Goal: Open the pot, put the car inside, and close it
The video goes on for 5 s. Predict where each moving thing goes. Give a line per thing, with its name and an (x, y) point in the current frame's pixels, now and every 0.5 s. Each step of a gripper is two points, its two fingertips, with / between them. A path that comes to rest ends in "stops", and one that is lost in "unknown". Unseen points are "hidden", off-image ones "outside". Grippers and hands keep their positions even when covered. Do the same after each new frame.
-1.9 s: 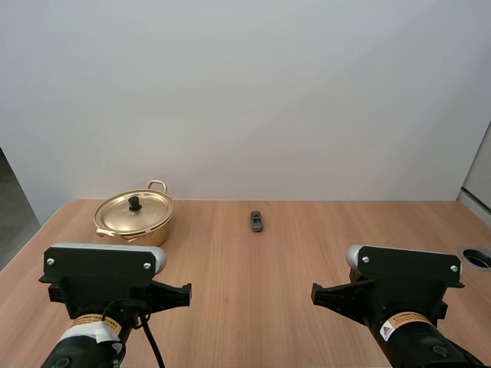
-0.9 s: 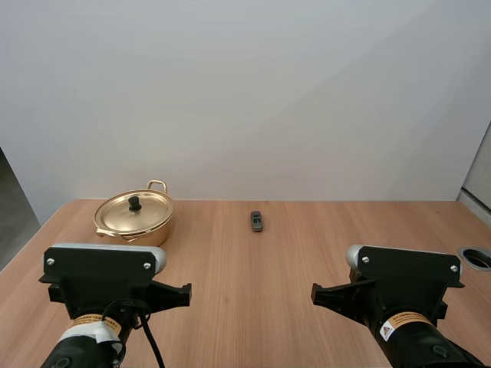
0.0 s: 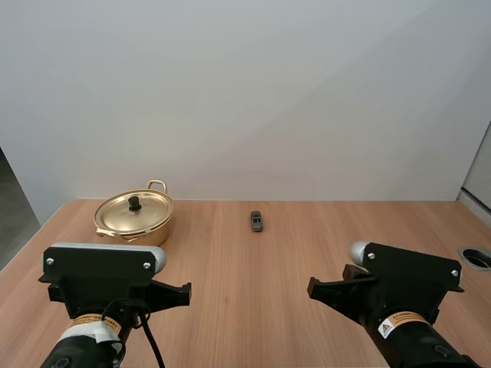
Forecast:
robot's left gripper: (145, 257)/(145, 257) (145, 258)/(145, 258) (139, 238)/(139, 238) (95, 183)/(95, 183) (73, 165)/(73, 165) (72, 111)/(88, 115) (96, 152)/(135, 161) (105, 169)/(142, 177) (115, 186)/(150, 191) (123, 198)/(155, 203) (125, 198)/(156, 203)
robot's right gripper: (352, 273)/(352, 273) (348, 273)/(348, 273) (363, 247)/(363, 247) (372, 171)/(372, 171) (349, 141)/(349, 141) (295, 144)/(299, 143) (255, 135)/(290, 131) (255, 150)/(289, 146) (260, 161)/(294, 153) stops

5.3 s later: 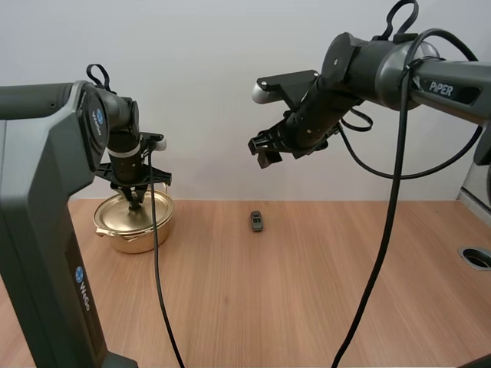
gold pot lid with black knob: (133, 212) (132, 207) (113, 154) (84, 109) (62, 75) (74, 76) (75, 76) (74, 77) (73, 76) (56, 59) (23, 26)
dark gray toy car: (257, 221) (257, 221) (257, 221) (257, 221) (257, 221) (257, 221) (254, 221) (252, 222) (252, 225) (241, 215) (216, 190)
robot's left gripper: (134, 197)/(148, 199) (135, 195)/(147, 197) (112, 139)/(126, 142) (62, 51)/(83, 58) (52, 35)/(75, 42) (70, 38)/(93, 43) (70, 38)/(93, 43) (70, 38)/(93, 43) (70, 38)/(93, 43) (61, 24)/(85, 30) outside
robot's right gripper: (261, 161)/(294, 153) (261, 161)/(294, 152) (248, 163)/(280, 157) (246, 197)/(273, 190) (251, 211)/(277, 202) (244, 230)/(267, 217) (236, 216)/(259, 202) (235, 238)/(257, 224) (242, 249)/(255, 242) (245, 224)/(256, 218) (200, 193)/(211, 185)

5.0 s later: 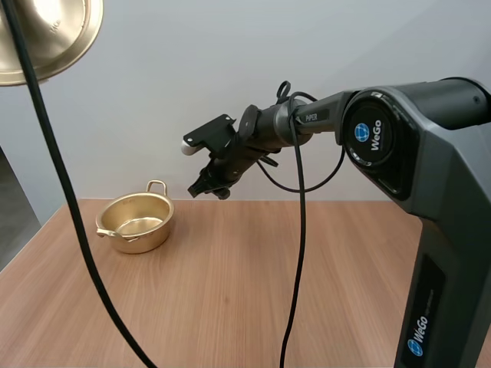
gold pot lid with black knob: (24, 26) (19, 22) (33, 24) (31, 24) (34, 48) (37, 63) (34, 65) (29, 68) (25, 71) (62, 116) (109, 171)
dark gray toy car: (219, 190) (174, 182) (162, 193) (142, 194) (135, 213) (135, 217) (136, 219) (136, 223) (136, 227) stops
robot's left gripper: outside outside outside outside outside (5, 2)/(39, 11) (5, 2)/(39, 11) (5, 2)/(39, 11) outside/(27, 15) (51, 94)/(74, 101) (114, 162)/(130, 165)
robot's right gripper: (203, 193)/(214, 185) (156, 184)/(168, 174) (144, 197)/(155, 187) (124, 196)/(135, 188) (115, 219)/(125, 209) (118, 225)/(127, 215) (121, 215)/(131, 206) (116, 215)/(137, 196) (151, 189)/(152, 189) (194, 135)/(194, 135) (253, 41)/(253, 41)

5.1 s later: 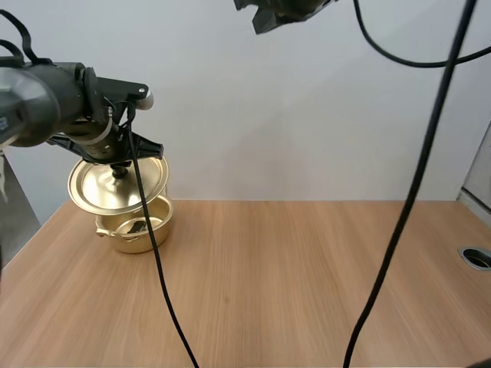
gold pot lid with black knob: (118, 182) (127, 187) (135, 192) (136, 200) (136, 207) (135, 209) stops
robot's left gripper: (117, 157)/(132, 160) (131, 168)/(144, 171) (136, 174)/(149, 175) (139, 190)/(152, 191) (135, 192)/(147, 193) (136, 198)/(148, 199) (137, 198)/(149, 199) (127, 198)/(157, 202) (119, 172)/(150, 181) (115, 150)/(140, 161) (109, 149)/(109, 149)
robot's right gripper: (258, 19)/(258, 19) outside outside outside outside outside outside outside outside outside outside

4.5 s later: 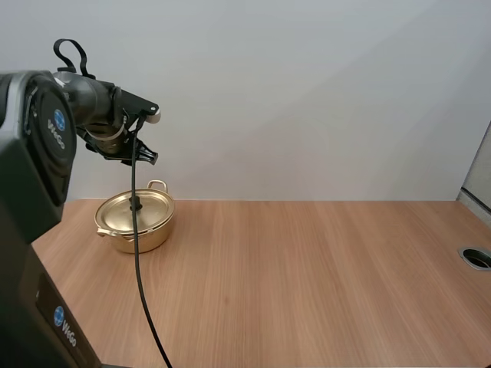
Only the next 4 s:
robot's left gripper: (115, 150)/(140, 161) (109, 149)/(109, 149) (104, 139)/(104, 139) (117, 129)/(117, 129) (144, 142)/(144, 142) (147, 219)/(148, 219) (142, 254)/(142, 254) (143, 261)/(143, 261) (143, 259)/(143, 259)
robot's right gripper: outside outside (358, 75)/(358, 75) (344, 146)/(344, 146) (349, 240)/(349, 240) (357, 249)/(357, 249) (364, 251)/(364, 251) (365, 270)/(365, 270) (352, 276)/(352, 276)

